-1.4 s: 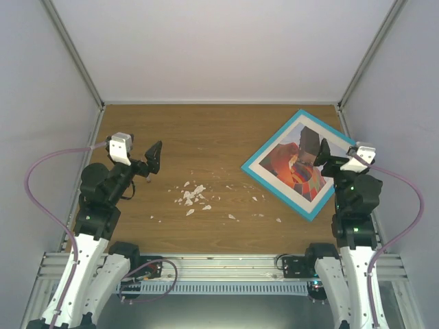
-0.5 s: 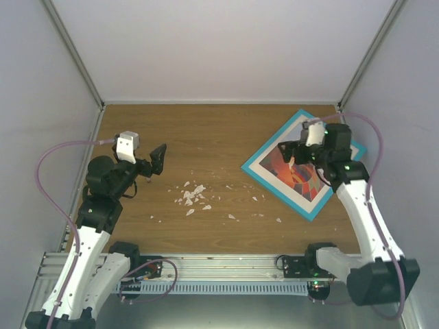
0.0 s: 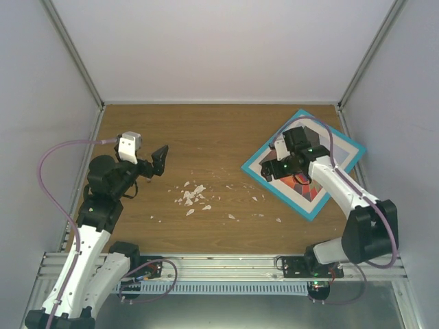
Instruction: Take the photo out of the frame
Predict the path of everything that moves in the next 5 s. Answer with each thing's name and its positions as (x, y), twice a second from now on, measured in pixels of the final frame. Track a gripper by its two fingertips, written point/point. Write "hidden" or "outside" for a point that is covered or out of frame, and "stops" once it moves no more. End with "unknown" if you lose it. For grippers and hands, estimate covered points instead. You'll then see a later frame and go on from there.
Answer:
turquoise picture frame: (305, 160) (303, 161) (301, 162) (296, 161) (276, 150) (271, 148) (271, 148) (269, 148) (266, 148) (247, 150) (240, 148)
robot's left gripper: (141, 139)/(167, 147) (142, 139)/(168, 147) (142, 139)/(168, 147) (143, 139)/(168, 148) (142, 139)/(168, 148) (143, 140)/(169, 149) (171, 151)/(191, 151) (209, 178)/(226, 176) (219, 171)/(236, 169) (200, 156)/(219, 152) (180, 156)/(199, 149)
robot's right gripper: (262, 174)/(282, 168) (261, 185)/(277, 180) (265, 189)/(273, 186) (248, 177)/(252, 175) (222, 151)/(228, 150) (232, 140)/(246, 138) (301, 127)/(322, 132) (310, 138)/(329, 146) (303, 148)/(320, 157) (270, 176)/(289, 181) (264, 159)/(285, 161)

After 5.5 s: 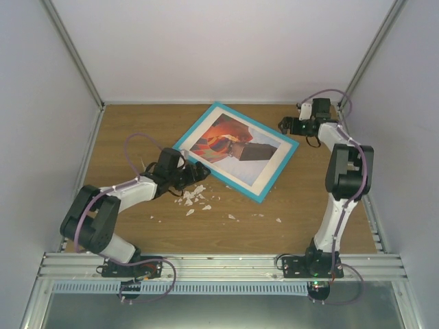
turquoise picture frame: (237, 147) (236, 148) (232, 153) (236, 156) stops
robot's left gripper: (192, 180)/(210, 171) (196, 180)/(214, 172) (197, 173)/(215, 167) (196, 161)/(215, 157) (190, 165)/(209, 161) (184, 189)/(201, 189) (190, 191)/(200, 191) (193, 189)/(200, 190) (192, 188)/(197, 188) (189, 185)/(194, 186) (188, 184)/(193, 185)
robot's right gripper: (279, 126)/(298, 128) (274, 139)/(290, 140) (268, 165)/(285, 168) (261, 182)/(279, 184) (261, 183)/(281, 184) (249, 186)/(271, 180) (232, 199)/(251, 184) (224, 203)/(239, 184) (220, 212)/(231, 190) (221, 215)/(228, 194) (223, 206)/(229, 190)

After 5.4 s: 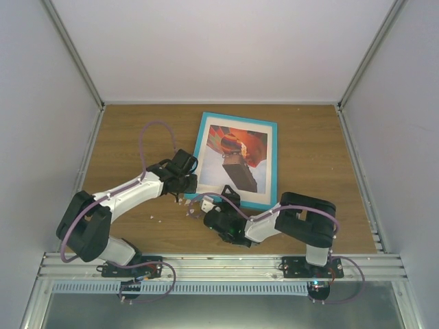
turquoise picture frame: (236, 158) (237, 156) (235, 151) (225, 133) (240, 129) (251, 138) (247, 150) (240, 157) (237, 161) stops
robot's left gripper: (188, 184)/(193, 185) (188, 180)/(193, 181) (162, 157)/(178, 155) (138, 151)/(163, 147) (144, 160)/(166, 154) (154, 165)/(174, 159) (159, 172)/(177, 165) (160, 172)/(178, 166) (162, 174)/(180, 167) (170, 181)/(188, 174) (185, 183)/(203, 177)
robot's right gripper: (223, 196)/(227, 185) (224, 190)/(225, 187) (224, 183)/(225, 179) (220, 156)/(224, 152) (247, 140)/(252, 139) (271, 156)/(273, 158) (268, 170)/(268, 174) (260, 183)/(264, 193) (260, 185)/(269, 203) (260, 164)/(279, 177) (276, 156)/(297, 163)

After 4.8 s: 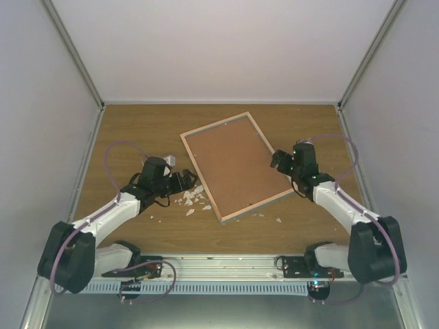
turquoise picture frame: (237, 161) (235, 162) (233, 164) (230, 171) stops
small clear-handled screwdriver: (146, 172) (146, 172) (146, 172) (146, 172) (146, 172) hidden hidden hidden hidden (222, 159) (233, 171)
robot's left gripper: (178, 184)/(197, 178) (190, 180)/(209, 175) (194, 179)/(213, 174) (187, 180)/(208, 175) (162, 173)/(185, 166) (144, 176)/(161, 170) (140, 178)/(149, 173) (147, 175)/(149, 174) (184, 168)/(186, 168) (218, 168)/(220, 170) (228, 176)/(230, 178)
robot's right gripper: (274, 155)/(295, 164) (271, 163)/(292, 168) (265, 178)/(284, 182) (258, 192)/(276, 195) (263, 186)/(283, 188) (264, 182)/(285, 182) (264, 178)/(285, 178) (263, 177)/(284, 176) (256, 169)/(275, 166) (241, 164)/(252, 161) (235, 161)/(242, 158)

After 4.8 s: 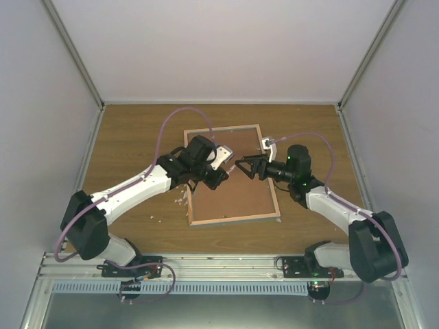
small clear-handled screwdriver: (232, 169) (235, 175) (235, 176) (235, 177) (236, 175) (239, 173) stops
robot's left gripper: (225, 175)/(227, 177) (230, 178)/(232, 179) (232, 176)/(233, 178) (231, 179)/(233, 180) (230, 179)/(234, 181) (233, 174)/(245, 187) (230, 173)/(241, 184) (234, 170)/(242, 179) (236, 172)/(242, 179) (237, 172)/(241, 177) (237, 175)/(238, 177)
robot's right gripper: (236, 162)/(244, 159) (236, 163)/(240, 160) (238, 164)/(240, 161) (239, 164)/(240, 162) (241, 163)/(241, 163) (244, 162)/(245, 162) (246, 162)/(246, 162) stops

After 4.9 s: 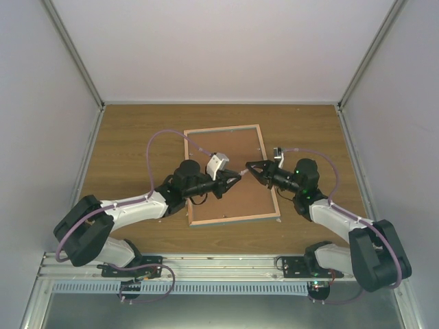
turquoise picture frame: (229, 173) (229, 173) (227, 173) (223, 173) (219, 174) stops
small clear-handled screwdriver: (241, 173) (233, 171) (231, 173) (237, 183) (240, 187) (241, 187) (243, 186) (243, 187) (245, 190) stops
robot's left gripper: (238, 174)/(240, 176) (226, 170)/(228, 172) (225, 175)/(227, 176) (232, 186)/(234, 188) (235, 192)/(237, 193) (236, 190)/(238, 192) (239, 188)/(241, 190) (239, 189)/(241, 191) (241, 192)/(243, 193) stops
robot's right gripper: (247, 164)/(247, 166) (259, 146)/(266, 149) (262, 161)/(270, 162) (263, 166)/(266, 167) (257, 171)/(258, 171) stops

